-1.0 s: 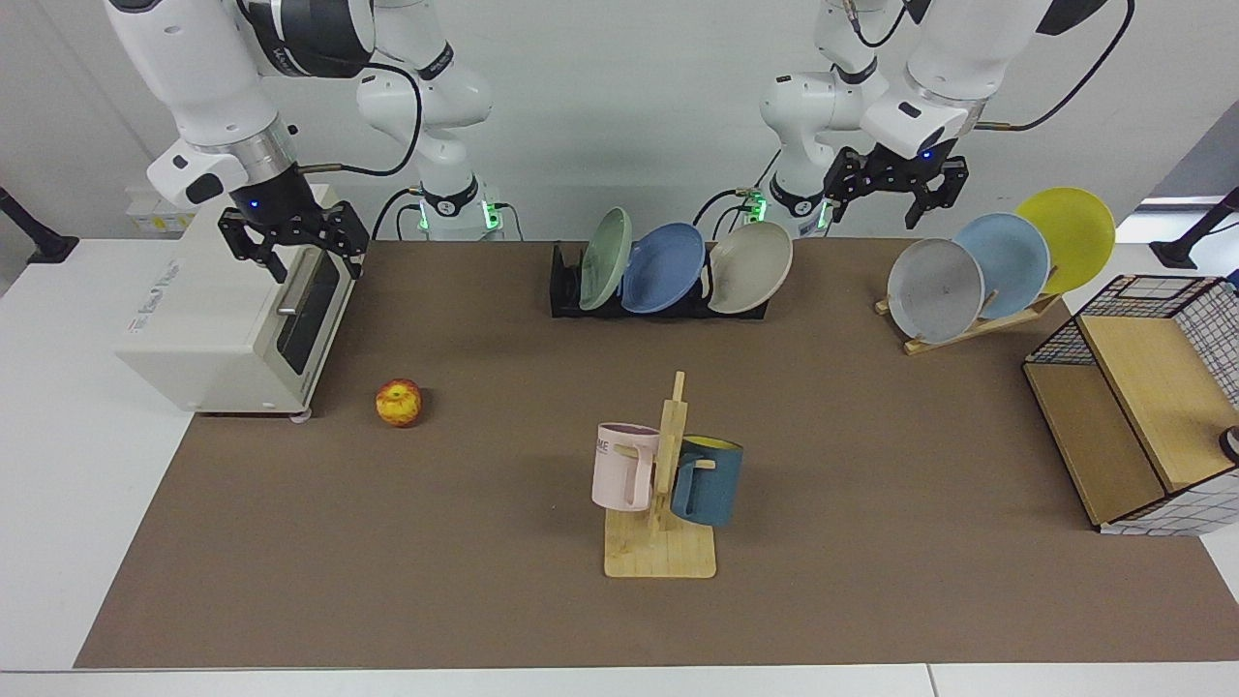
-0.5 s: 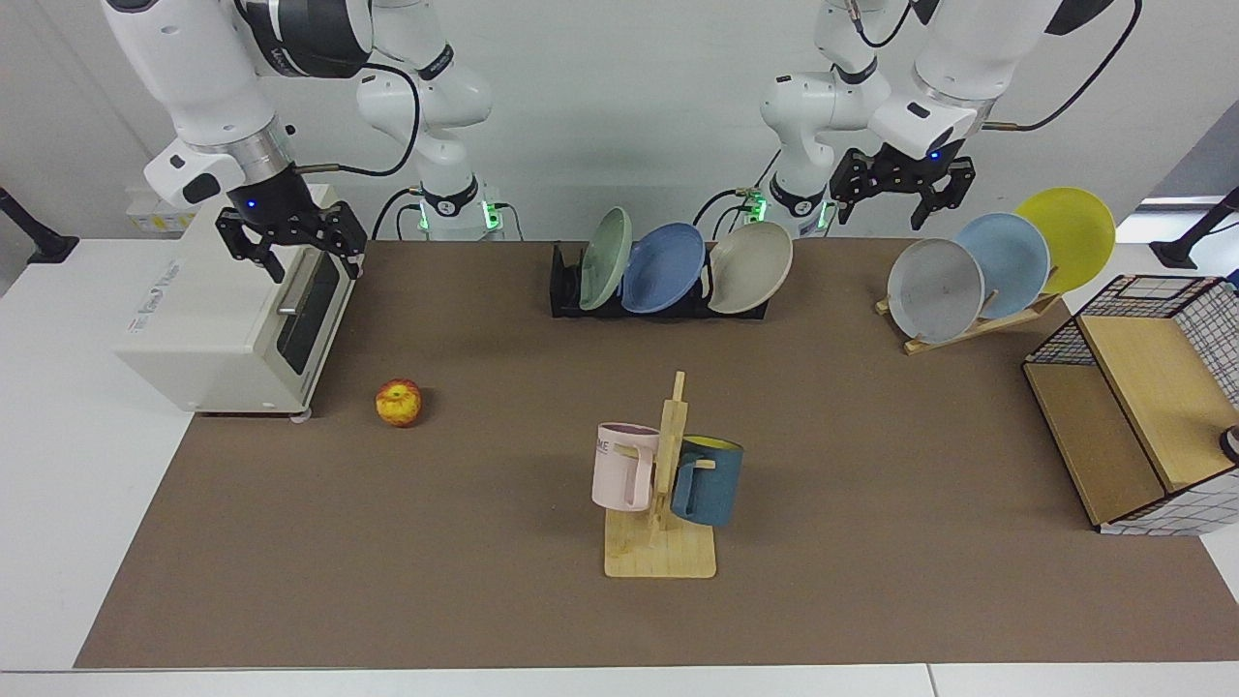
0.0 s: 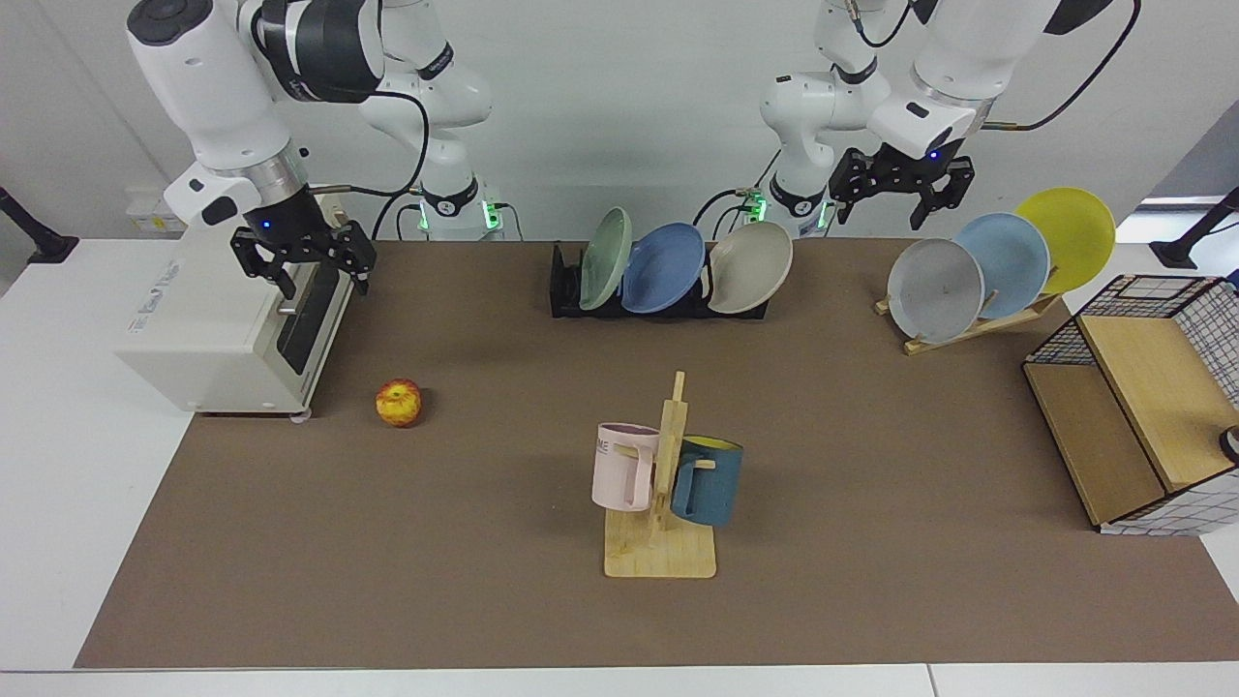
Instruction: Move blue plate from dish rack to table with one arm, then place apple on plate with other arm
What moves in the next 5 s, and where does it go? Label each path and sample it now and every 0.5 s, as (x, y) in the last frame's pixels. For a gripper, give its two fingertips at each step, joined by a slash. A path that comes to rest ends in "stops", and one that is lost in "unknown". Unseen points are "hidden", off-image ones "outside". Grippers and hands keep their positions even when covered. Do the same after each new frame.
blue plate: (662, 267) (662, 267) (662, 267) (662, 267) (662, 267) (667, 266) (680, 263) (693, 300) (701, 360) (685, 384) (662, 385)
red-yellow apple: (399, 403) (399, 403) (399, 403) (399, 403) (399, 403) (396, 398) (389, 385) (393, 374) (399, 357) (417, 348) (468, 352)
robot's left gripper: (844, 219)/(911, 223) (817, 223)/(882, 229) (726, 239)/(781, 253) (690, 251)/(738, 267) (674, 260)/(719, 275) (684, 268)/(698, 272) (698, 262)/(704, 264) (746, 290)/(753, 292) (755, 373)/(760, 375) (714, 390)/(719, 392) (703, 389)/(710, 393)
robot's right gripper: (296, 295)/(363, 291) (342, 355)/(403, 350) (357, 408)/(413, 400) (367, 412)/(422, 404) (370, 410)/(423, 402) (383, 415)/(423, 408) (364, 399)/(410, 394) (382, 381)/(429, 377) (378, 356)/(427, 352) (381, 355)/(428, 350) (447, 358)/(491, 355)

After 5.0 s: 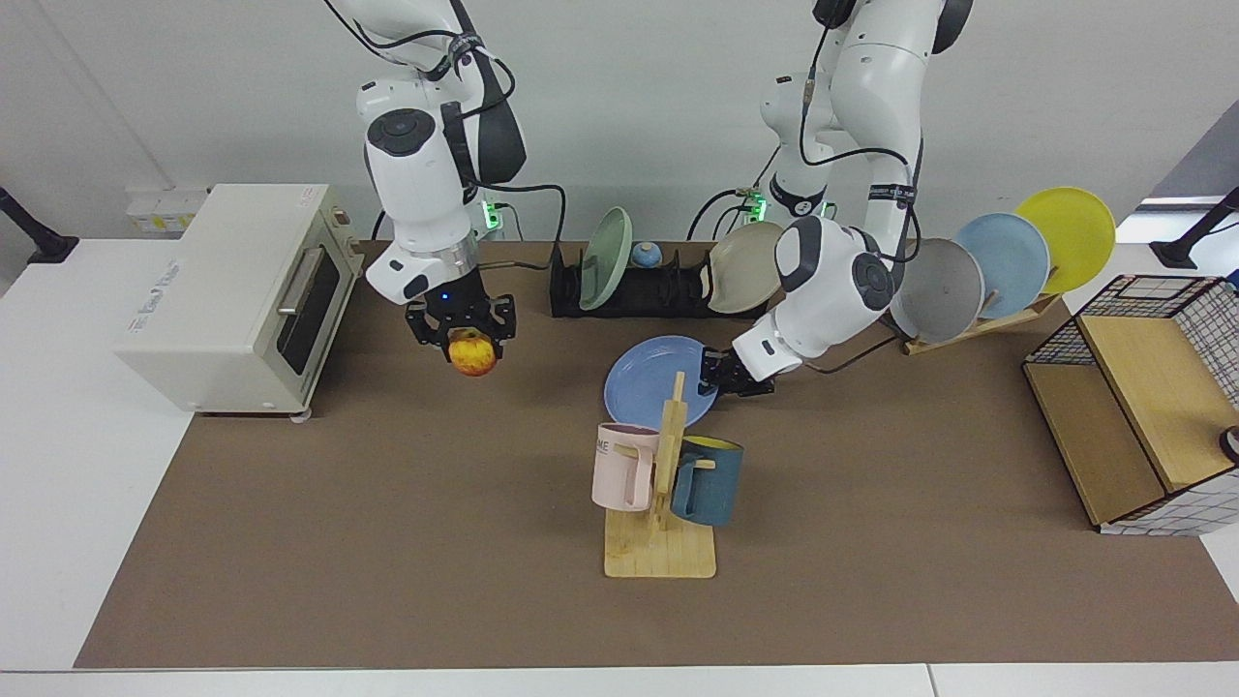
red-yellow apple: (472, 352) (499, 358) (600, 372) (640, 387) (666, 383) stops
robot's left gripper: (703, 389)/(711, 393) (705, 386)/(740, 401) (765, 332)/(825, 346) (825, 265)/(891, 272) (846, 253)/(911, 262) (854, 253)/(921, 262) (861, 248)/(929, 256) (877, 234)/(946, 241) stops
robot's right gripper: (453, 358)/(497, 355) (480, 364)/(522, 363) (580, 377)/(620, 377) (623, 393)/(661, 396) (650, 388)/(688, 392) (646, 388)/(688, 392) (607, 368)/(660, 375) (483, 332)/(541, 338) (386, 317)/(447, 316) (314, 297)/(379, 291) (299, 285)/(366, 280)

